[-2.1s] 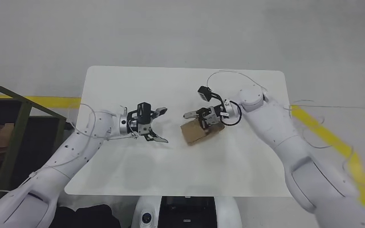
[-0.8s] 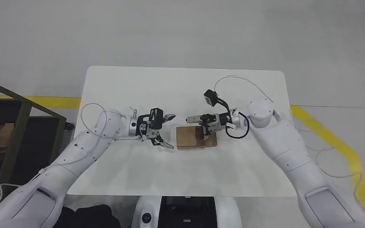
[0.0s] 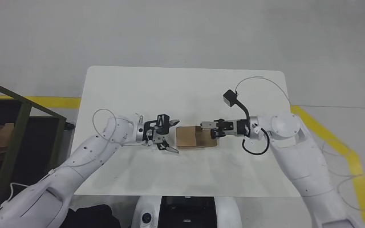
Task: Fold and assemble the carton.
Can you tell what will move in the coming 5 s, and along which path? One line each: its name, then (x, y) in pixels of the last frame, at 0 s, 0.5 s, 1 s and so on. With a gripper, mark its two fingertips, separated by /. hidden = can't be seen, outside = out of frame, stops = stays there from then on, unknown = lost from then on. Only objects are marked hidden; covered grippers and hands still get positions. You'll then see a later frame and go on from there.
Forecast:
robot's left gripper: (179, 121)/(178, 154) (183, 114)/(183, 146) (183, 119)/(180, 151) (186, 119)/(181, 151) (187, 117)/(183, 148) (188, 118)/(184, 146) stops
robot's right gripper: (202, 125)/(208, 131) (202, 122)/(208, 129) (201, 126)/(207, 132) (203, 138)/(209, 140) (199, 153)/(206, 155) (202, 154)/(202, 154) (203, 151)/(203, 152) (202, 144)/(202, 144) (206, 142)/(207, 142) (200, 138)/(200, 138) (194, 133)/(194, 133)

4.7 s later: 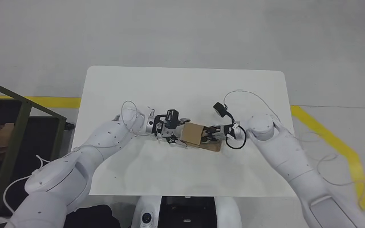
brown cardboard carton: (200, 137) (201, 136) (200, 132) (200, 131) (201, 129) (201, 127) (201, 125) (201, 124) stops
robot's left gripper: (190, 120)/(186, 147) (190, 119)/(186, 146) (188, 118)/(187, 142) (188, 117)/(187, 140) (188, 117)/(187, 140) (188, 114)/(188, 136) (188, 114)/(189, 135) (187, 113)/(188, 134) stops
robot's right gripper: (198, 135)/(198, 135) (193, 132)/(193, 132) (198, 133)/(198, 133) (213, 121)/(213, 121) (206, 122)/(206, 122) (199, 122)/(199, 122) (195, 121)/(195, 121) (212, 116)/(212, 116) (205, 123)/(205, 123) (195, 120)/(195, 120) (201, 118)/(201, 118)

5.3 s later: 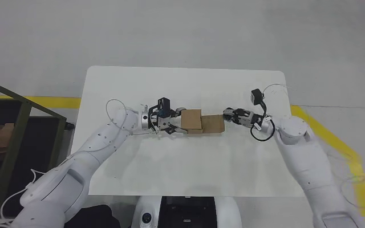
brown cardboard carton: (201, 122) (204, 120) (200, 122) (197, 124) (194, 125) (194, 125) (193, 125) stops
robot's right gripper: (222, 111)/(222, 111) (218, 122)/(218, 122) (207, 122)/(207, 122) (208, 121)/(208, 121) (206, 121)/(207, 123) (204, 123)/(205, 124) (203, 122)/(204, 123) (200, 122)/(200, 123) (205, 120)/(205, 120) (199, 122)/(199, 122) (207, 116)/(208, 117)

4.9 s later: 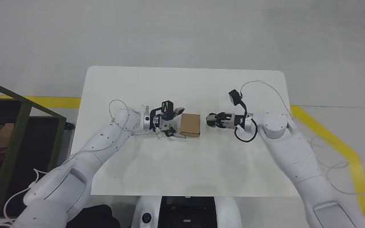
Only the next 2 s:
robot's left gripper: (184, 109)/(185, 139) (174, 95)/(177, 128) (152, 78)/(162, 110) (136, 72)/(150, 101) (135, 71)/(149, 101)
robot's right gripper: (206, 118)/(206, 118) (212, 101)/(218, 111) (231, 83)/(236, 93) (235, 74)/(244, 83) (235, 74)/(244, 84)

